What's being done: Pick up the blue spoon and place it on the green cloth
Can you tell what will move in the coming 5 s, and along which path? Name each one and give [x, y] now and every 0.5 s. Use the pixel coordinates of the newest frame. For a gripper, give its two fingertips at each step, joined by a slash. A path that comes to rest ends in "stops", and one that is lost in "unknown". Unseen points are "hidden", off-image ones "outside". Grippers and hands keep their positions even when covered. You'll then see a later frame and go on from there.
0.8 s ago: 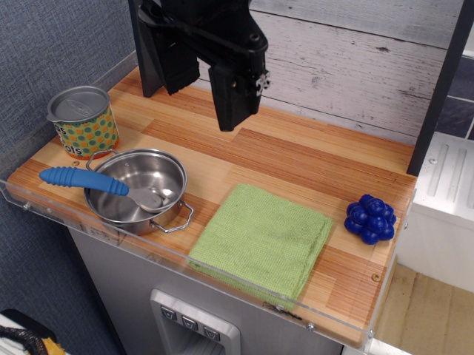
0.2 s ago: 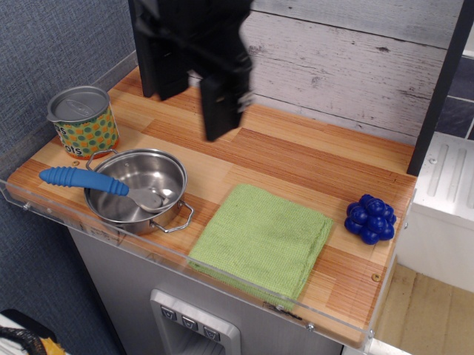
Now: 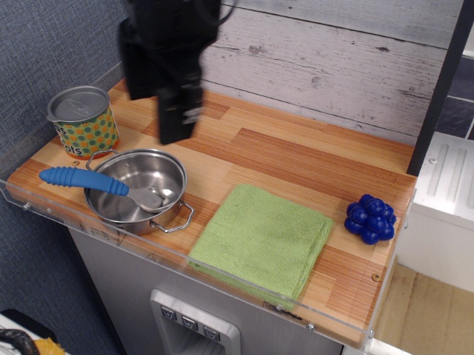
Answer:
blue-handled spoon: [106, 187] [106, 187] [106, 187] [106, 187] [106, 187] [105, 187] [105, 182] [106, 170] [109, 151] [147, 164] [193, 196]
black robot gripper: [174, 141]/[141, 97] [116, 154]/[127, 113] [101, 172]/[122, 135] [104, 188]/[122, 151] [107, 200]/[124, 163] [110, 207]/[124, 174] [113, 205]/[125, 178] [118, 191]/[126, 170] [126, 170]/[131, 153] [164, 180]/[165, 164] [209, 210]/[205, 192]

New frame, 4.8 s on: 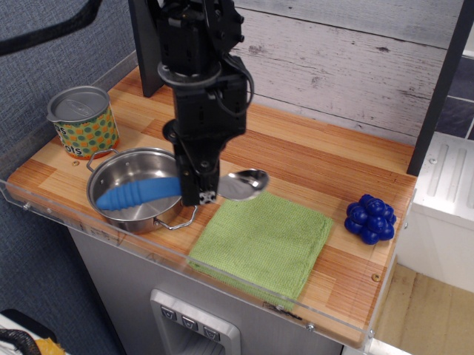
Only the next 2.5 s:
blue-handled spoon: [183, 190] [209, 206] [235, 222] [245, 230] [244, 235] [243, 239]
black robot gripper: [199, 203]/[196, 186] [223, 220]/[219, 202] [247, 237]/[242, 219] [255, 244]/[249, 221] [254, 245]/[246, 213] [252, 247]/[243, 205]

